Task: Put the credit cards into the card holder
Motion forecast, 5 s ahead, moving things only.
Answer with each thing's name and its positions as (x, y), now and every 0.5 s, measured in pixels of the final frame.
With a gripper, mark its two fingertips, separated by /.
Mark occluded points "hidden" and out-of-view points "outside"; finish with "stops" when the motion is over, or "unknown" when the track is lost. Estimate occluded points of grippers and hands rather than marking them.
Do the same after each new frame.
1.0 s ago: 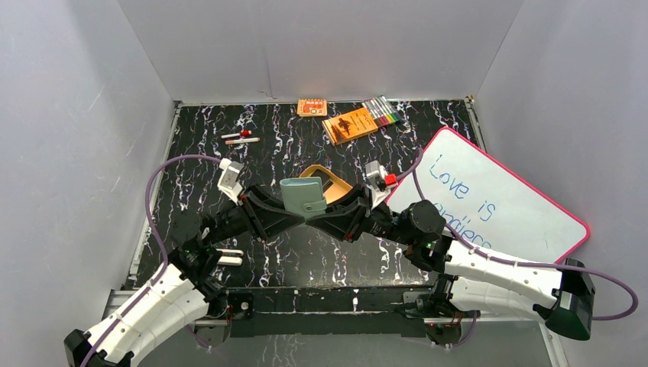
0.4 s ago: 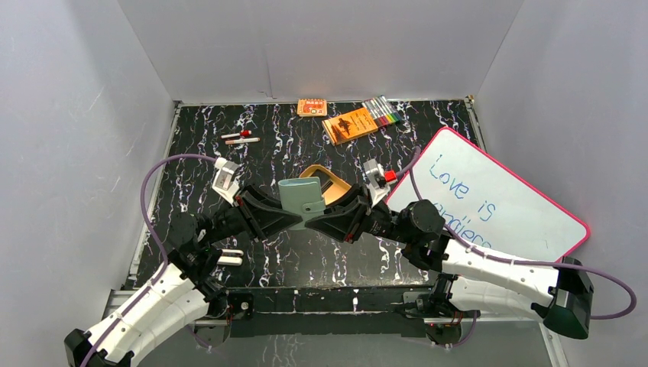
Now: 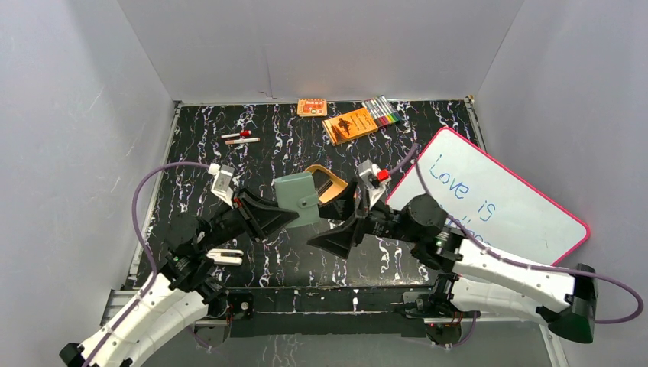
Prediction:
green card holder: (297, 200) (279, 217) (284, 220) (293, 219) (288, 218) stops
robot's left gripper: (297, 207)/(298, 210) (277, 221)/(281, 220) (281, 235)/(285, 233) (293, 226)/(296, 224) (286, 225)/(290, 223) (277, 233)/(287, 225) (270, 233)/(289, 218) (261, 236)/(281, 219) (258, 238)/(279, 221) (296, 243)/(301, 242) (289, 244)/(290, 244)
robot's right gripper: (307, 237)/(311, 212) (336, 221)/(358, 205) (333, 229)/(355, 214) (330, 232)/(351, 216) (330, 232)/(350, 217) (330, 232)/(350, 217) (330, 232)/(350, 217) (331, 230)/(353, 215) (340, 223)/(365, 216) (335, 226)/(359, 216) (336, 226)/(359, 215)

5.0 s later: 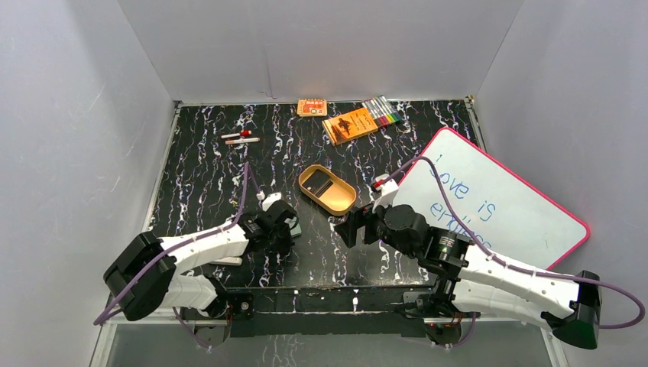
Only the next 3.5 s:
robot's left gripper: (289, 244)/(290, 244) (274, 236)/(294, 231) (249, 201)/(277, 185) (247, 155)/(283, 150) (233, 74)/(275, 76) (182, 92)/(228, 90) (200, 74)/(246, 74) (197, 75)/(243, 75)
robot's right gripper: (336, 226)/(359, 215) (337, 225)/(362, 215) (325, 142)/(354, 142) (353, 88)/(383, 93) (332, 79)/(376, 63) (402, 93)/(446, 81) (392, 67)/(441, 54) (372, 85)/(417, 65)

